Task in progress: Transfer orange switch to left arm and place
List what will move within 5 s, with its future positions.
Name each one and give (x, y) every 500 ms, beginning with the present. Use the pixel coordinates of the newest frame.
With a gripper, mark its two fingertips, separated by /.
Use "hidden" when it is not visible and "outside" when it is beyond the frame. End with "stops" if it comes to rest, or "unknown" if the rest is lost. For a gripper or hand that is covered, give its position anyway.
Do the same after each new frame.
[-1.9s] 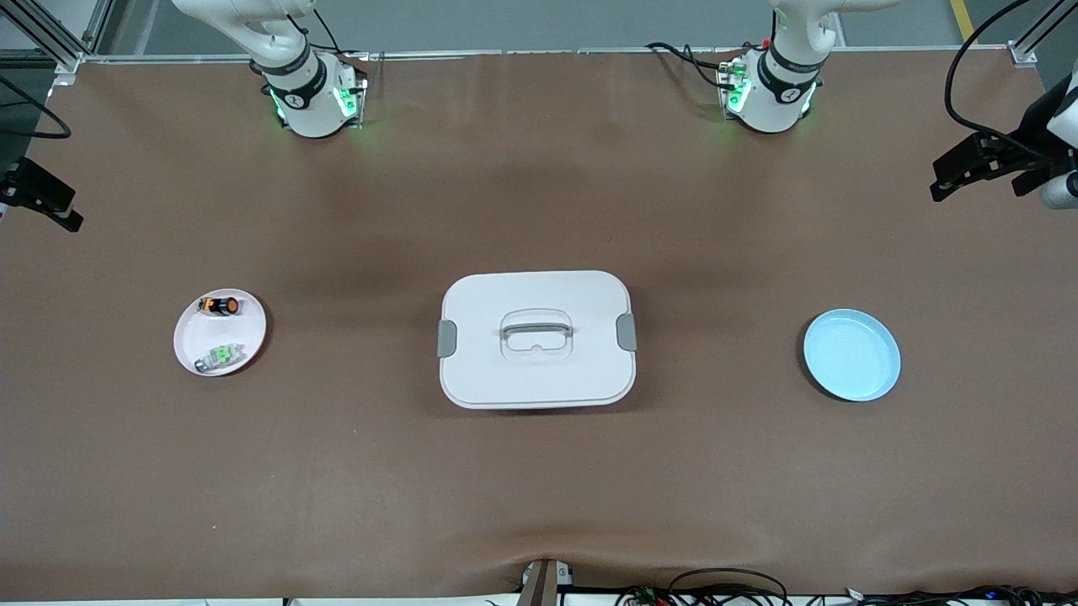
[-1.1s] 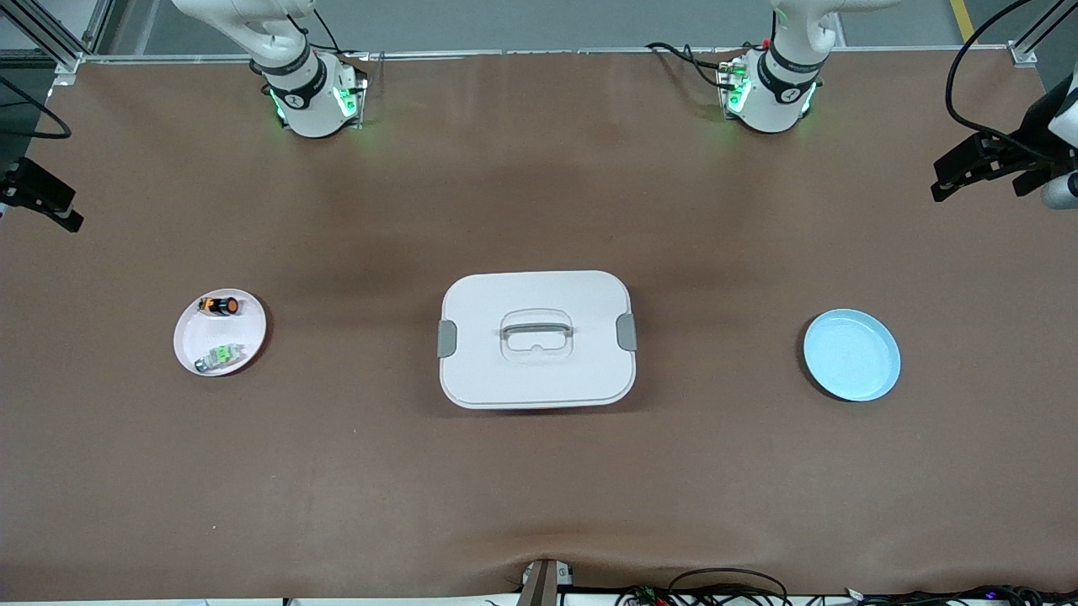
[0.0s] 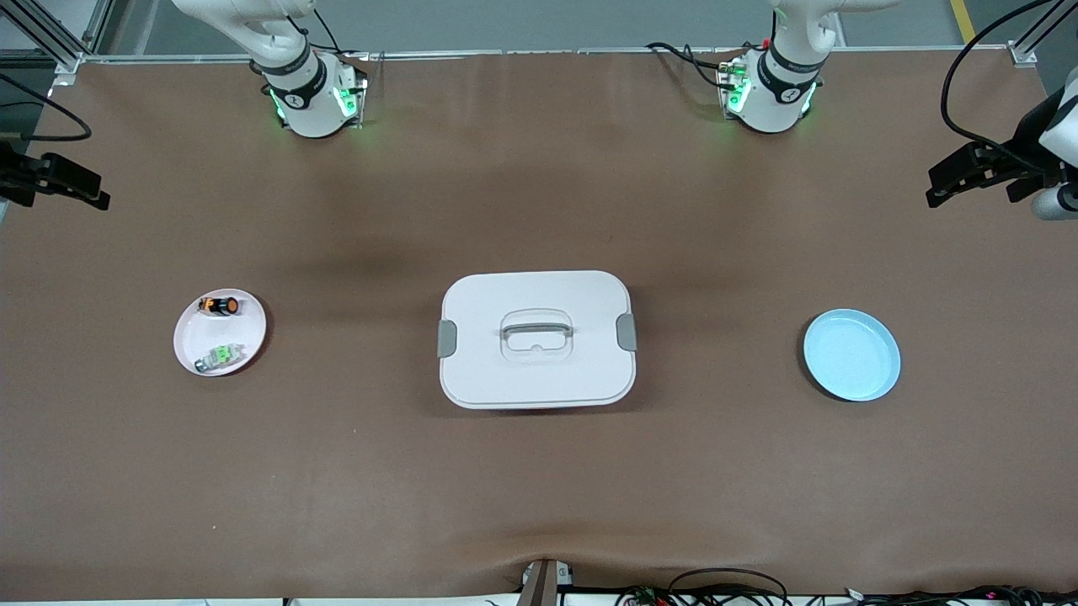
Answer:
robot's right gripper: (36, 201)/(106, 204) (70, 240)/(129, 242) (111, 260)/(165, 261) (134, 277)/(183, 277) (152, 296)/(197, 295) (163, 306)/(206, 303) (175, 305)/(218, 302) (185, 307)/(226, 305) (193, 307)/(233, 305) (199, 304)/(238, 302) (206, 304)/(236, 303)

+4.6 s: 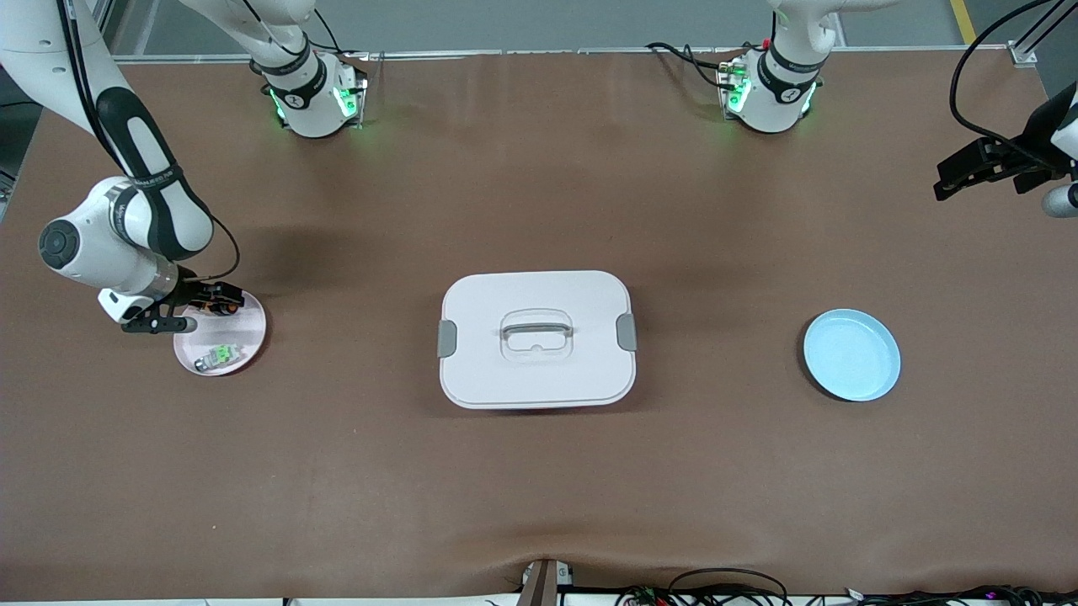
orange and black switch: (222, 305) (219, 299) (216, 294) (220, 282) (266, 246) (357, 204) (456, 180) (536, 178) (588, 180) (608, 186) (612, 187)
robot's left gripper: (939, 194)/(1012, 188) (940, 194)/(1013, 188) (942, 194)/(1014, 188) (942, 194)/(1014, 188) (939, 195)/(1012, 189) (933, 198)/(1005, 192) (932, 198)/(1004, 192) (921, 193)/(993, 188) (871, 190)/(941, 193) (816, 190)/(875, 199) (750, 200)/(799, 214)
robot's right gripper: (200, 303)/(238, 302) (206, 304)/(236, 303) (204, 303)/(234, 301) (198, 283)/(228, 280) (240, 234)/(275, 240) (333, 189)/(368, 206) (460, 154)/(489, 180) (547, 158)/(570, 190) (600, 168)/(617, 204) (618, 181)/(631, 219) (622, 182)/(635, 220)

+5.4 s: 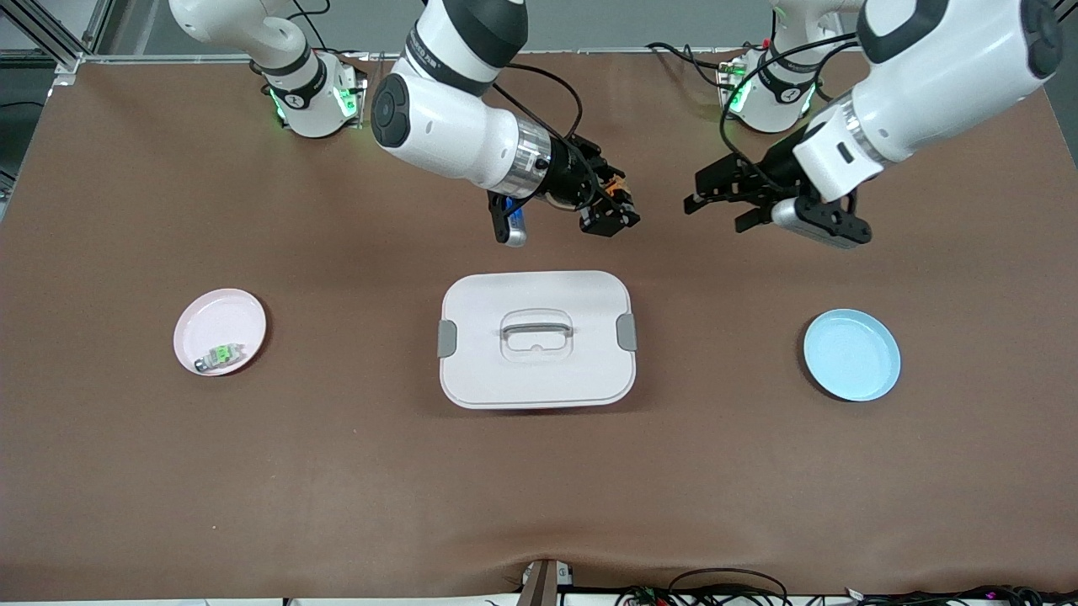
orange and black switch: (613, 187) (613, 187) (613, 187) (613, 187) (614, 188) (618, 190) (621, 193) (658, 234) (728, 267) (800, 292) (845, 309)
robot's left gripper: (687, 207)/(733, 225) (652, 193)/(689, 216) (628, 173)/(661, 199) (610, 184)/(638, 207) (597, 189)/(620, 208) (599, 196)/(613, 207) (601, 198)/(615, 208) (632, 221)/(646, 231) (703, 255)/(718, 262) (789, 283)/(805, 289) (828, 300)/(845, 308)
robot's right gripper: (623, 181)/(636, 219) (623, 181)/(636, 219) (623, 181)/(636, 219) (624, 181)/(636, 219) (624, 180)/(637, 218) (625, 181)/(638, 219) (627, 182)/(639, 221) (617, 177)/(633, 230) (559, 142)/(581, 198) (440, 113)/(475, 160) (349, 117)/(393, 148)

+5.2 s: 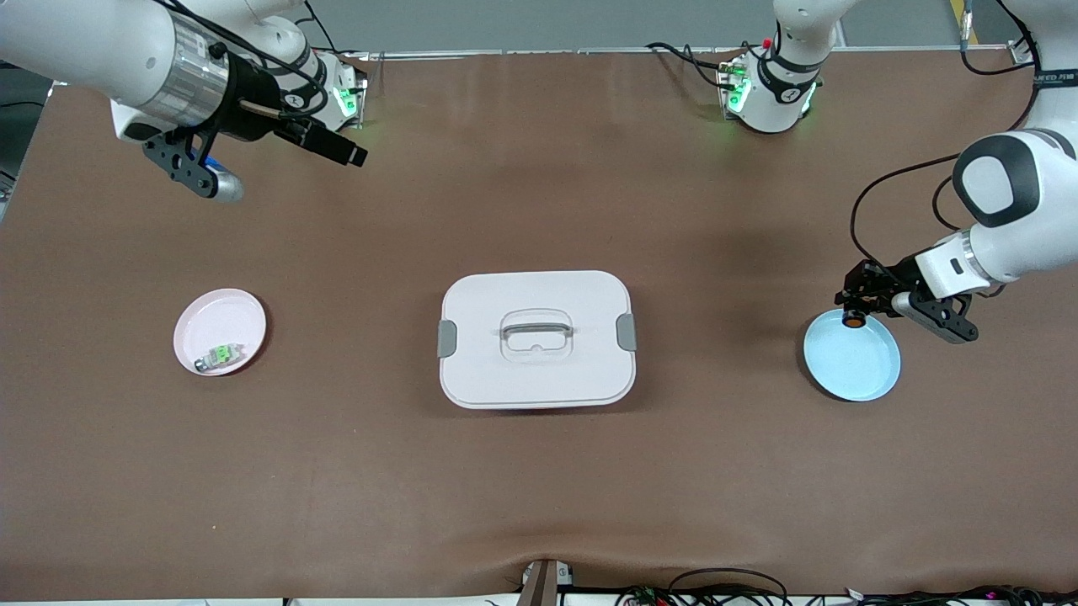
orange and black switch: (856, 313) (882, 321) (876, 336) (861, 350) (851, 350) stops
robot's left gripper: (838, 301)/(855, 311) (874, 307)/(890, 321) (868, 331)/(880, 348) (860, 341)/(868, 360) (849, 340)/(856, 358) (844, 341)/(850, 359) (846, 340)/(852, 358) (850, 331)/(865, 371) (874, 340)/(902, 382) (895, 334)/(942, 370) (927, 335)/(986, 348)
robot's right gripper: (314, 132)/(362, 157) (239, 164)/(299, 177) (153, 188)/(213, 193) (85, 195)/(148, 198) (58, 198)/(124, 202) (46, 197)/(113, 201) stops

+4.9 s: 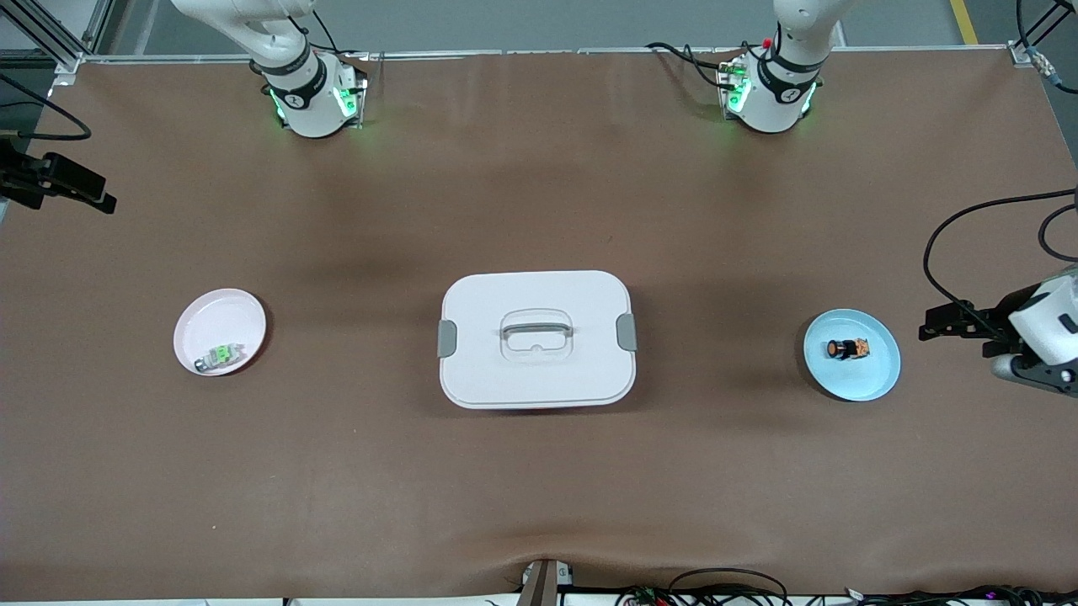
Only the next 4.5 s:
robot's left gripper: (922, 335)/(980, 351) (926, 325)/(987, 321) (914, 297)/(979, 286) (910, 250)/(983, 238) (894, 217)/(969, 208) (908, 205)/(981, 200) (914, 185)/(988, 182) (918, 176)/(993, 174) (910, 173)/(982, 173) (911, 175)/(984, 176)

